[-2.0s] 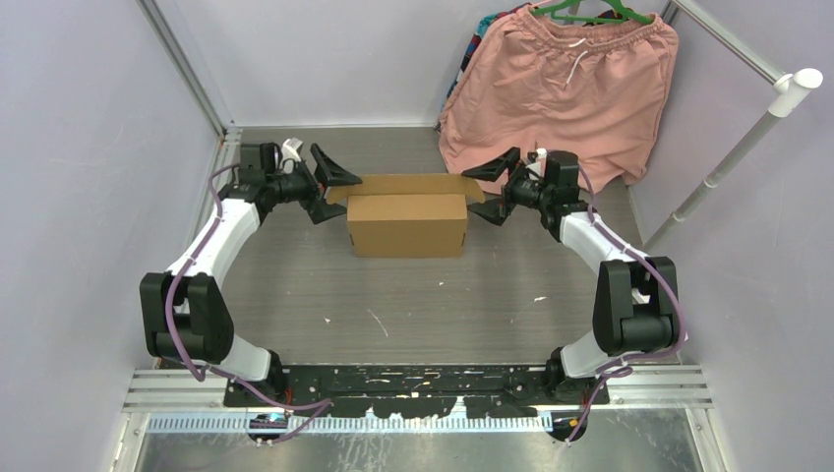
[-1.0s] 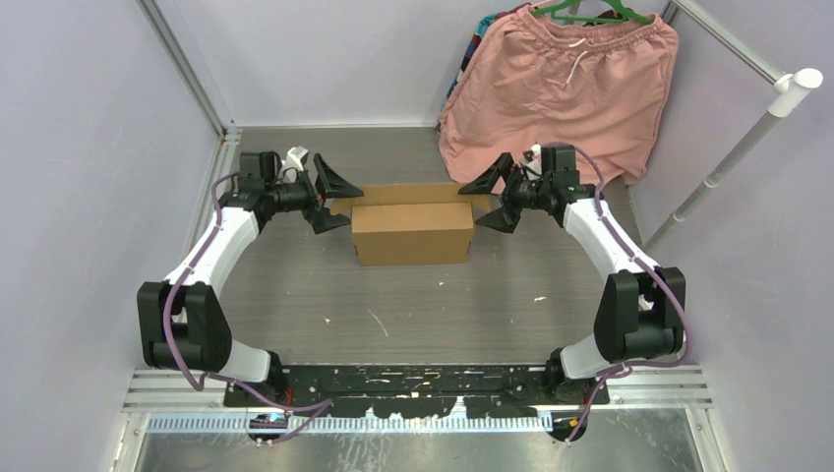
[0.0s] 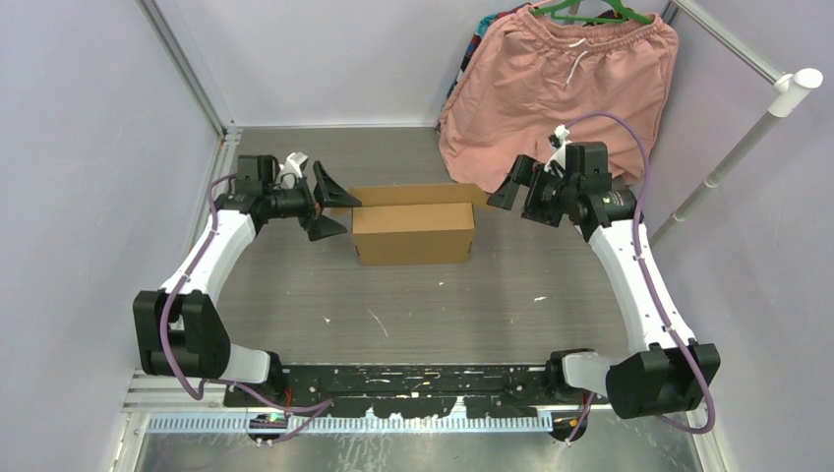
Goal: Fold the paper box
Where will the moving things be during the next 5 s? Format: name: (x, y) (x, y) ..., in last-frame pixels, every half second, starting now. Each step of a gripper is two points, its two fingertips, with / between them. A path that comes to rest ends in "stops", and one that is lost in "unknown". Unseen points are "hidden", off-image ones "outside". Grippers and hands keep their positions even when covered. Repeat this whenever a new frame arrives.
robot's left gripper: (347, 228)/(360, 203) (324, 226)/(342, 206) (303, 246)/(330, 230) (296, 239)/(324, 230) (282, 215)/(314, 214) (303, 190)/(341, 197) (305, 178)/(344, 183) (312, 179)/(344, 184) (325, 183)/(348, 189) (331, 187)/(343, 191) (339, 193)/(345, 195)
robot's right gripper: (490, 201)/(522, 213) (503, 204)/(537, 216) (515, 217)/(551, 233) (519, 220)/(554, 235) (524, 208)/(558, 213) (479, 195)/(517, 190) (484, 180)/(518, 177) (482, 183)/(506, 181) (478, 188)/(496, 185) stops

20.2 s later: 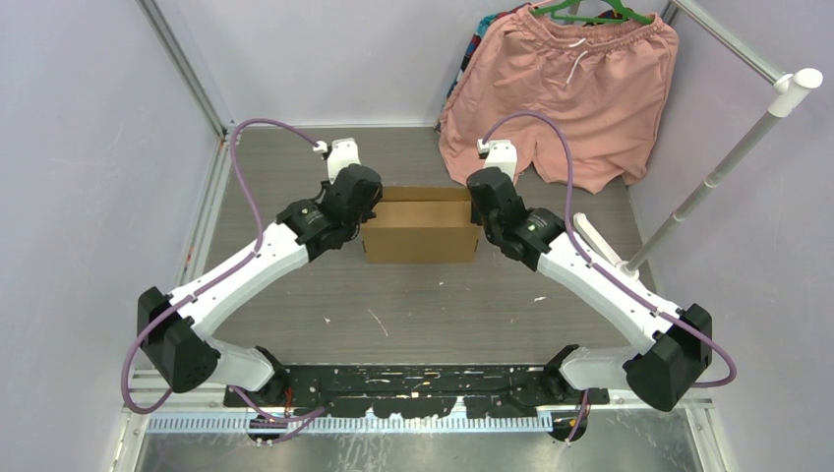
robot's left gripper: (358, 201)/(359, 201) (358, 202)/(359, 202) (358, 203)/(359, 202) (357, 207)/(358, 207) (358, 213)/(359, 213) (359, 216)/(360, 216) (358, 218)/(359, 218) (357, 219)/(358, 219) (355, 218)/(360, 218) (355, 222)/(363, 222) (349, 213)/(357, 214)
robot's right gripper: (482, 200)/(484, 200) (482, 200)/(483, 200) (482, 200)/(483, 200) (482, 200)/(483, 200) (482, 205)/(483, 205) (481, 211)/(484, 211) (481, 222)/(498, 220) (460, 195)/(477, 193) (456, 193)/(472, 192) stops

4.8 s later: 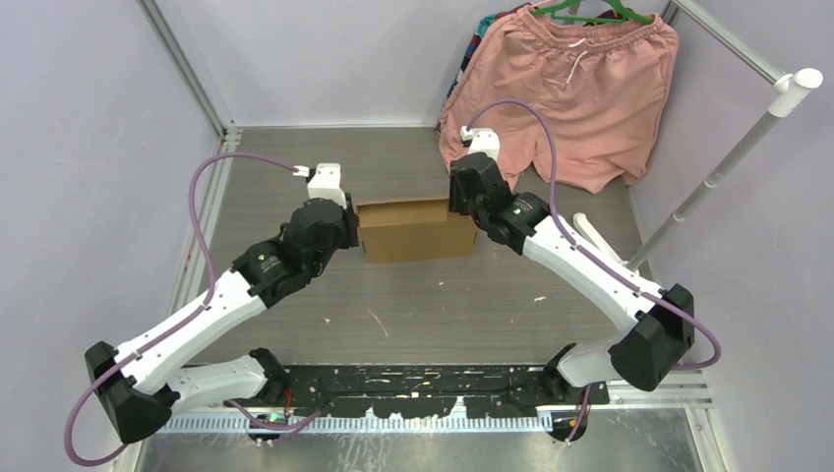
brown cardboard box: (417, 229) (421, 253) (425, 305) (425, 305) (425, 305) (425, 305) (424, 303) (417, 291) (416, 284) (417, 278) (421, 277)
robot's left gripper: (349, 216)/(357, 216) (359, 207)/(367, 207) (365, 213)/(371, 213) (383, 281)/(393, 284) (409, 356)/(410, 356) (421, 349)/(422, 349) (412, 348)/(421, 350) (400, 337)/(418, 339) (398, 323)/(419, 326) (401, 312)/(426, 315) (407, 312)/(432, 317)
robot's right gripper: (455, 192)/(470, 191) (457, 211)/(472, 210) (452, 219)/(467, 217) (439, 212)/(453, 211) (430, 220)/(442, 220) (423, 231)/(434, 232) (415, 239)/(427, 240) (414, 246)/(426, 247) (411, 241)/(421, 242) (412, 237)/(422, 238) (414, 234)/(425, 234)

